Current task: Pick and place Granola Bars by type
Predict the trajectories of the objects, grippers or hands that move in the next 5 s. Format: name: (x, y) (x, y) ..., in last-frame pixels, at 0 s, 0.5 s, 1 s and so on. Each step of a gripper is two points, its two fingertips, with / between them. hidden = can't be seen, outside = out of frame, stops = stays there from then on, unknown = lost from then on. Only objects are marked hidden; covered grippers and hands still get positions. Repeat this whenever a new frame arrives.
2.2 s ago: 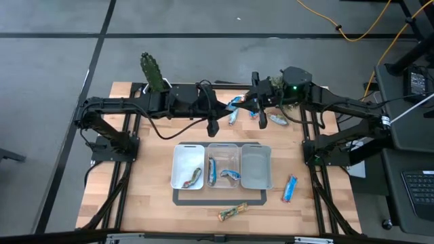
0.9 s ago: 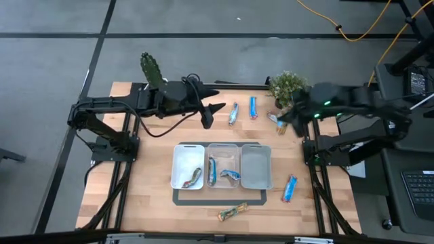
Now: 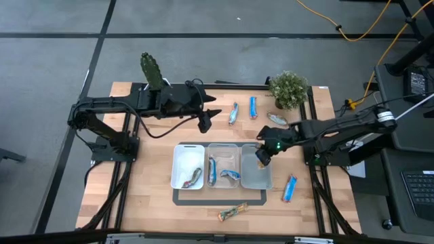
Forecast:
blue and red granola bar: (290, 188) (290, 188) (290, 188) (290, 188) (290, 188) hidden hidden hidden (287, 125) (273, 115) (254, 112)
robot's left gripper: (216, 99)/(221, 110) (213, 104)/(217, 115) (211, 104)/(215, 115) (211, 105)/(215, 116) (211, 105)/(215, 116) (211, 105)/(215, 116) (212, 105)/(216, 115) (212, 104)/(216, 115) (221, 102)/(225, 112) (237, 103)/(237, 116) (244, 94)/(248, 106)
robot's right gripper: (256, 153)/(257, 153) (258, 166)/(261, 164) (281, 181)/(287, 179) (288, 186)/(294, 185) (286, 192)/(294, 191) (286, 192)/(298, 189) (291, 192)/(292, 191) (288, 162)/(288, 162) (284, 128)/(284, 127) (270, 118)/(270, 117) (246, 117)/(246, 117)

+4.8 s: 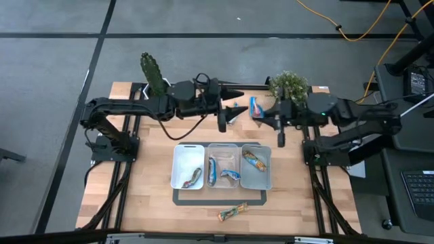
blue and red granola bar: (256, 112) (250, 112) (248, 107) (245, 106) (241, 105) (240, 104) (223, 120) (193, 130) (188, 145) (190, 158) (189, 162)
robot's left gripper: (244, 95)/(248, 107) (246, 100)/(248, 114) (245, 102)/(247, 118) (244, 101)/(247, 111) (245, 105)/(245, 106) (245, 105)/(245, 106) (233, 115)/(233, 116) (195, 127)/(195, 128) (185, 152)/(186, 152) (186, 153)/(189, 157) (188, 144)/(193, 151)
robot's right gripper: (253, 118)/(253, 117) (240, 113)/(240, 112) (242, 109)/(242, 107) (236, 111)/(236, 110) (236, 112)/(236, 108) (240, 112)/(241, 99) (274, 108)/(281, 95) (289, 126)/(297, 116) (275, 125)/(283, 115) (271, 128)/(278, 117) (274, 157)/(271, 142)

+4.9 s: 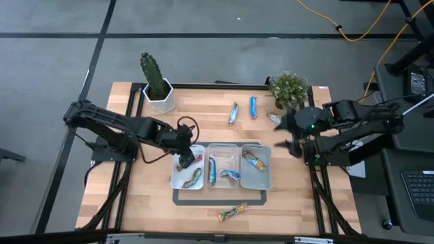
green and gold granola bar: (233, 212) (233, 212) (233, 212) (233, 212) (232, 212) (233, 211) (236, 212) (237, 211) (238, 209) (237, 190) (252, 161)
clear plastic container: (222, 165) (222, 165) (222, 165) (222, 165) (223, 165) (223, 168) (222, 175) (222, 174) (222, 169) stops
blue and silver granola bar: (212, 171) (212, 171) (212, 171) (212, 171) (212, 171) (215, 173) (221, 180) stops
blue and silver granola bar: (231, 175) (231, 175) (231, 175) (231, 175) (231, 175) (232, 177) (234, 183) (236, 182) (236, 178) stops
robot's left gripper: (187, 148)/(193, 155) (185, 124)/(191, 130) (185, 127)/(191, 134) (184, 133)/(189, 139) stops
robot's right gripper: (274, 146)/(274, 131) (265, 196)/(258, 180) (254, 214)/(246, 200) (241, 220)/(233, 207) (237, 213)/(231, 201) (240, 219)/(237, 212) (241, 218)/(237, 212) (240, 214)/(239, 211) (241, 213)/(240, 212) (238, 198)/(237, 197) (250, 169)/(250, 168)

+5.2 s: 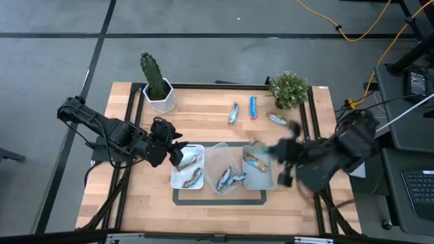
green and gold granola bar: (262, 147) (266, 139) (260, 157) (258, 168) (254, 174) stops
clear plastic container: (222, 169) (222, 169) (222, 169) (222, 169) (222, 169) (222, 169) (222, 162) stops
blue and silver granola bar: (223, 179) (223, 179) (223, 179) (223, 179) (223, 179) (223, 179) (221, 169) stops
blue and silver granola bar: (236, 178) (236, 178) (236, 178) (236, 178) (236, 178) (235, 180) (226, 170) (222, 158) stops
robot's left gripper: (183, 136)/(188, 142) (183, 135)/(188, 142) (185, 133)/(190, 140) (182, 132)/(188, 137) (185, 143)/(191, 149) (189, 144)/(194, 149) (204, 141)/(209, 146) (208, 137)/(213, 143) (224, 124)/(229, 131) (224, 120)/(230, 126) (224, 116)/(229, 124)
robot's right gripper: (263, 150)/(263, 149) (279, 133)/(279, 133) (260, 159)/(260, 159) (264, 165)/(266, 163) (261, 167)/(266, 158) (261, 167)/(266, 158) (261, 165)/(265, 157) (259, 157)/(264, 149) (257, 124)/(262, 116) (260, 112)/(264, 104) (266, 118)/(270, 109)

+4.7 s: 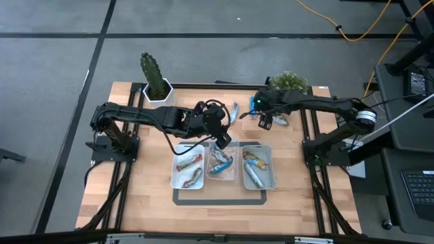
silver, blue and pink granola bar: (277, 119) (277, 119) (277, 119) (278, 123) (279, 127) (278, 127) (277, 128) (268, 124) (253, 116) (238, 109) (231, 109)
robot's left gripper: (224, 118)/(229, 125) (224, 116)/(229, 124) (223, 117)/(228, 125) (223, 118)/(228, 125) (223, 118)/(228, 125) (219, 117)/(224, 124) (199, 111)/(205, 118) (192, 114)/(198, 121) (217, 115)/(221, 125) (227, 106)/(231, 122) (232, 102)/(237, 115)
robot's right gripper: (264, 116)/(268, 108) (267, 119)/(272, 110) (268, 124)/(272, 113) (269, 127)/(273, 117) (271, 127)/(273, 123) (274, 128)/(275, 127) (270, 126)/(271, 125) (276, 111)/(276, 110) (250, 109)/(250, 108) (238, 106)/(238, 105) (230, 110)/(230, 109)

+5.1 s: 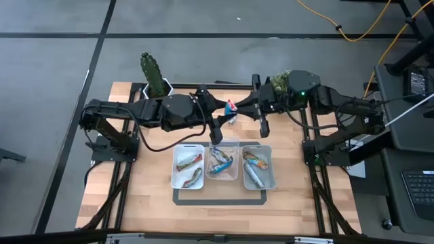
silver, blue and pink granola bar: (231, 110) (230, 110) (202, 118) (190, 132) (190, 150) (190, 167) stops
robot's left gripper: (233, 104)/(236, 113) (235, 109)/(235, 109) (224, 112)/(224, 112) (180, 123)/(180, 123) (180, 139)/(180, 139) (186, 162)/(187, 163) (183, 158)/(189, 165) (184, 145)/(190, 151) (181, 144)/(187, 150) (179, 141)/(185, 146) (179, 141)/(185, 146)
robot's right gripper: (230, 110)/(230, 109) (233, 112)/(233, 108) (261, 111)/(262, 95) (274, 108)/(278, 96) (265, 111)/(269, 98) (263, 113)/(267, 100) (261, 111)/(265, 99) (241, 99)/(247, 89) (249, 96)/(257, 88) (248, 104)/(257, 96) (249, 107)/(256, 101)

